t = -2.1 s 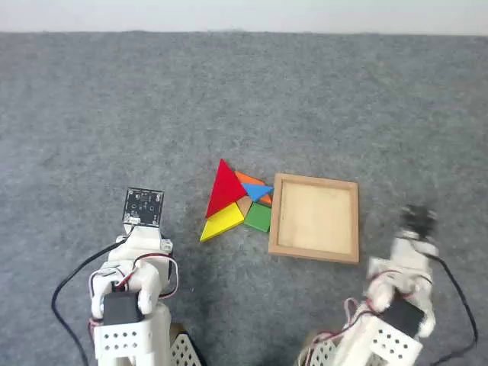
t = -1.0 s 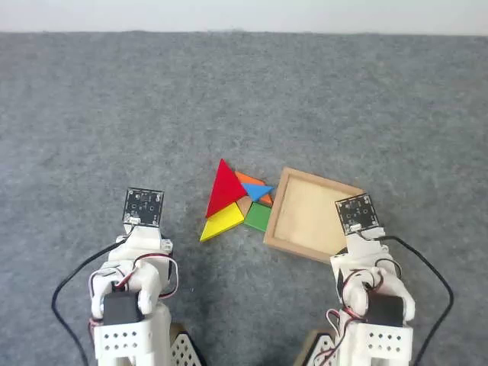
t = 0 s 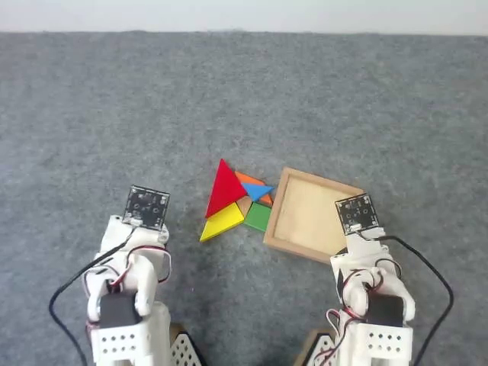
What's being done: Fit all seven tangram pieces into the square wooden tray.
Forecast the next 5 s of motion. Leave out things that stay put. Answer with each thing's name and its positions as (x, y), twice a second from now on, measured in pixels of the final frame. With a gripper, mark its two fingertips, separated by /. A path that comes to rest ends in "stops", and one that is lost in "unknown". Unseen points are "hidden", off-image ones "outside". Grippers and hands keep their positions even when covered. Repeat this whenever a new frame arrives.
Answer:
large red triangle: (225, 190) (225, 190) (224, 190) (223, 189) hidden hidden hidden (222, 190) (238, 187) (254, 184) (287, 208)
large yellow triangle: (223, 220) (223, 220) (223, 220) (222, 219) (221, 218) (221, 218) (222, 219) (220, 222) (216, 227) (211, 233) (210, 235)
left gripper: (137, 241)/(147, 242) (167, 215)/(184, 219) (198, 189)/(221, 195) (210, 181)/(237, 189) (208, 188)/(239, 199) (208, 190)/(241, 205) (210, 190)/(244, 207) (215, 189)/(247, 206) (226, 188)/(251, 203) (236, 186)/(256, 200) (279, 201)/(295, 213)

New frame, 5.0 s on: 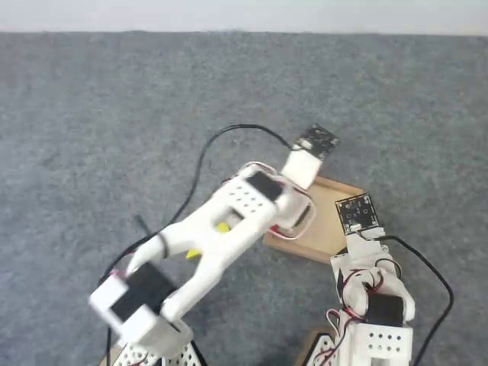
large red triangle: (287, 208) (290, 209) (290, 208) (289, 207) (289, 205) (290, 203) (292, 200) (293, 197) (293, 196) (296, 196) (304, 199)
left gripper: (279, 201)/(295, 213) (282, 202)/(298, 215) (282, 202)/(298, 214) (280, 200)/(297, 213) (279, 198)/(296, 212) (278, 197)/(295, 211) (279, 200)/(297, 215) (275, 201)/(293, 216) (264, 200)/(281, 214) (246, 193)/(262, 205) (255, 201)/(271, 214)

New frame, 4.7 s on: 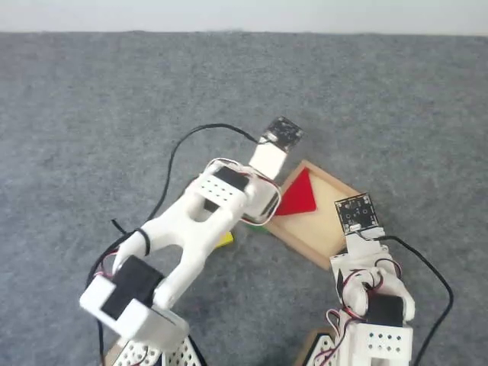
square wooden tray: (315, 214) (320, 216) (320, 216) (320, 216) (321, 215) (320, 210) (319, 208) (321, 208) (308, 203) (300, 208) (299, 212)
large red triangle: (298, 197) (308, 201) (308, 201) (308, 201) (309, 199) (313, 194) (313, 193) (315, 192) (301, 189) (290, 194) (288, 198)
orange parallelogram: hidden hidden hidden (257, 184) (256, 184) (257, 184) hidden hidden hidden (244, 182) (244, 182)
green square: (255, 218) hidden hidden hidden hidden (251, 216) (251, 216) (251, 216) (248, 220) (245, 223) hidden
small brown triangle: hidden hidden hidden (230, 197) (230, 197) hidden hidden hidden hidden hidden (218, 195)
left gripper: (248, 194)/(265, 207) (260, 206)/(274, 219) (254, 218)/(268, 231) (248, 230)/(261, 242) (247, 226)/(260, 238) (229, 199)/(242, 210) (246, 192)/(259, 203) (268, 185)/(280, 196) (263, 187)/(276, 196) (250, 197)/(265, 205) (258, 211)/(272, 221)

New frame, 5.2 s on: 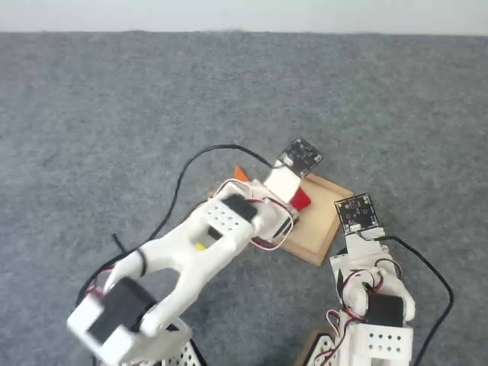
square wooden tray: (299, 212) (296, 206) (294, 201) stops
large red triangle: (288, 198) (281, 191) (276, 186) stops
large yellow triangle: (210, 235) (210, 235) (210, 235) (210, 235) (211, 235) (213, 236) (215, 235) (216, 236) (213, 234) (206, 227) (197, 218)
left gripper: (266, 217)/(281, 228) (257, 207)/(272, 217) (240, 198)/(255, 208) (198, 198)/(216, 208) (200, 219)/(221, 235) (202, 230)/(225, 252) (199, 224)/(222, 242) (208, 227)/(236, 250) (204, 219)/(231, 240) (192, 220)/(219, 239) (178, 224)/(205, 241)

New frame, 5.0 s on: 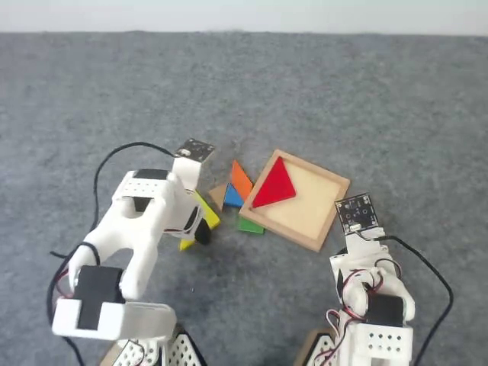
large yellow triangle: (197, 218) (190, 217) (183, 216) (181, 216) (181, 215) (183, 217) (182, 222) (180, 223) (176, 223) (174, 219) (167, 210)
left gripper: (178, 224)/(205, 241) (179, 219)/(208, 237) (180, 214)/(211, 233) (178, 215)/(209, 233) (174, 217)/(206, 236) (172, 230)/(204, 256) (177, 213)/(208, 239) (172, 210)/(201, 237) (167, 207)/(197, 234) (165, 204)/(195, 230) (160, 192)/(193, 212)

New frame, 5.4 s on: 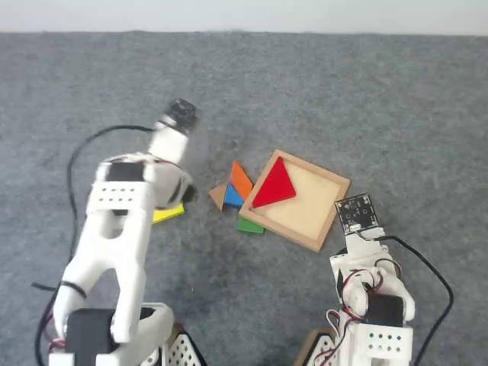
large yellow triangle: (162, 204) (162, 204) (165, 204) (176, 194) (188, 174) (185, 170) (180, 169) (163, 181) (152, 190) (143, 199) (134, 207)
small brown triangle: (218, 195) (218, 195) (218, 195) (219, 193) (223, 182) stops
left gripper: (157, 181)/(192, 197) (142, 181)/(179, 196) (149, 195)/(180, 221) (166, 197)/(183, 220) (174, 187)/(187, 201) (180, 172)/(203, 185) (181, 160)/(212, 174) (158, 166)/(188, 183) (139, 178)/(170, 192) (121, 192)/(154, 200) (103, 206)/(137, 209)

